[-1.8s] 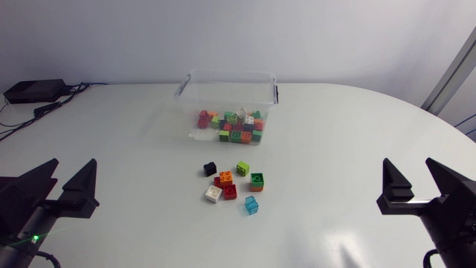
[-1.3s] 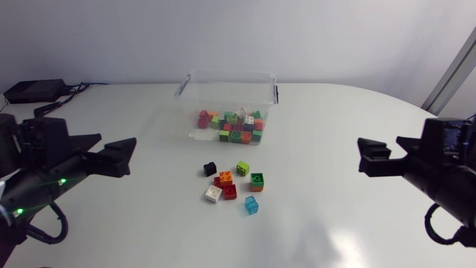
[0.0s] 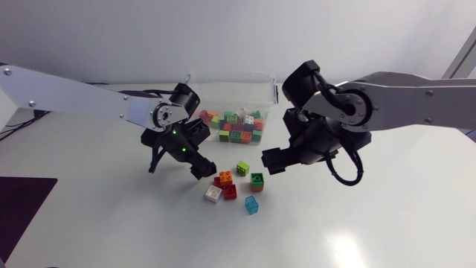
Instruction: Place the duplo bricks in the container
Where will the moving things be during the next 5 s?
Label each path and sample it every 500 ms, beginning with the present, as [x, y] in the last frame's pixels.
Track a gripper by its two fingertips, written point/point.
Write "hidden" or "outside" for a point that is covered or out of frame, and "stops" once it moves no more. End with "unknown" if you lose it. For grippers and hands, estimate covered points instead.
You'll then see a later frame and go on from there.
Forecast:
black duplo brick: [210, 169] [210, 169] [208, 166] [203, 117] [199, 83] [201, 112] [203, 129] [205, 128] [205, 128] hidden hidden
green and orange duplo stack: [257, 182] [257, 182] [257, 182] [257, 180] [257, 171] [261, 132] [259, 94] [254, 71] hidden hidden [234, 128]
robot's left gripper: [191, 162]/[207, 178] [205, 166]/[212, 175] [205, 169]/[209, 173] [200, 119]/[204, 124] [196, 79]/[202, 82] [202, 73]/[208, 74] [179, 73]/[203, 78] [170, 127]/[194, 142] [186, 166]/[207, 188] [194, 189]/[215, 209] [204, 190]/[221, 202]
robot's right gripper: [270, 174]/[302, 166] [255, 179]/[285, 171] [249, 189]/[275, 182] [251, 191]/[269, 185] [252, 184]/[261, 181] [255, 146]/[266, 144] [251, 94]/[262, 93] [244, 79]/[254, 78] [237, 77]/[261, 74] [273, 79]/[306, 78] [273, 132]/[306, 126]

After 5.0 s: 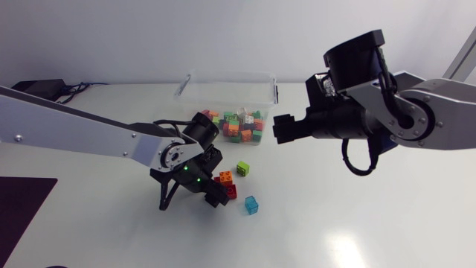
white duplo brick: hidden hidden [193, 136] [185, 99] [188, 71] [209, 72] [218, 126] stops
translucent blue duplo brick: [251, 205] [251, 205] [251, 205] [252, 205] [254, 202] [265, 157] [260, 92] hidden hidden [247, 129] [247, 129]
robot's left gripper: [204, 190]/[221, 202] [207, 194]/[215, 200] [189, 142]/[199, 147] [176, 99]/[187, 102] [184, 77]/[195, 79] [204, 78]/[213, 80] [198, 81]/[220, 86] [180, 93]/[204, 107] [192, 136]/[209, 159] [205, 162]/[211, 190] [217, 167]/[220, 193]
robot's right gripper: [273, 132]/[306, 126] [258, 181]/[286, 169] [244, 205]/[264, 194] [246, 208]/[260, 200] [252, 206]/[258, 202] [260, 162]/[267, 160] [253, 96]/[261, 96] [243, 84]/[250, 83] [238, 85]/[252, 84] [256, 77]/[285, 74] [270, 127]/[299, 119]

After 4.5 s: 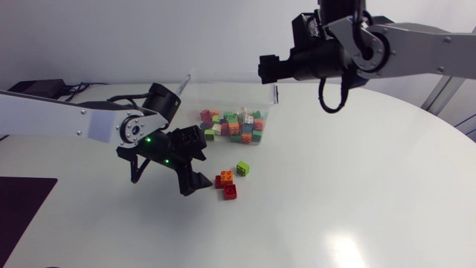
orange and red duplo stack: [225, 179] [225, 179] [225, 176] [212, 151] [198, 127] [200, 107] [203, 88] [207, 94] [210, 121] [210, 121] hidden
lime green duplo brick: [242, 168] [242, 168] [242, 168] [242, 168] [242, 167] [246, 150] [249, 133] [250, 104] [244, 80] hidden [258, 118]
robot's left gripper: [205, 162]/[211, 190] [217, 167]/[220, 193] [229, 174]/[231, 188] [217, 172]/[218, 181] [202, 130]/[206, 138] [199, 81]/[206, 88] [205, 77]/[212, 81] [198, 73]/[217, 82] [175, 87]/[196, 108] [199, 144]/[208, 174] [227, 179]/[222, 211]
robot's right gripper: [256, 77]/[285, 74] [270, 127]/[299, 119] [258, 156]/[285, 144] [247, 179]/[266, 162] [238, 177]/[252, 162] [240, 175]/[245, 169] [244, 147]/[249, 142] [249, 114]/[255, 110] [240, 85]/[247, 83] [239, 84]/[245, 82] [247, 78]/[275, 70]

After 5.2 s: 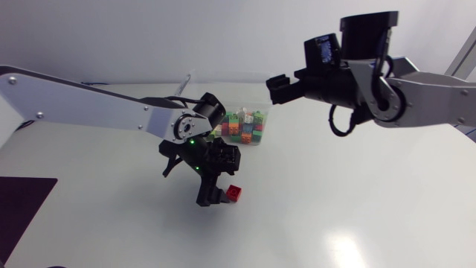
red duplo brick: [234, 194] [234, 194] [233, 193] [228, 130] [223, 74] [214, 57] hidden [205, 115] stops
robot's left gripper: [233, 178]/[227, 207] [236, 182]/[229, 205] [233, 192]/[230, 201] [225, 131]/[227, 141] [219, 76]/[226, 83] [211, 60]/[219, 65] [203, 65]/[218, 71] [163, 41]/[193, 49] [91, 39]/[133, 46] [26, 83]/[77, 89] [42, 135]/[88, 140]
robot's right gripper: [265, 86]/[294, 78] [304, 111]/[335, 102] [343, 119]/[378, 112] [369, 144]/[411, 138] [382, 161]/[430, 156] [383, 166]/[430, 164] [388, 165]/[436, 165] [385, 166]/[433, 164] [387, 166]/[435, 164] [381, 166]/[427, 163] [377, 166]/[421, 164]

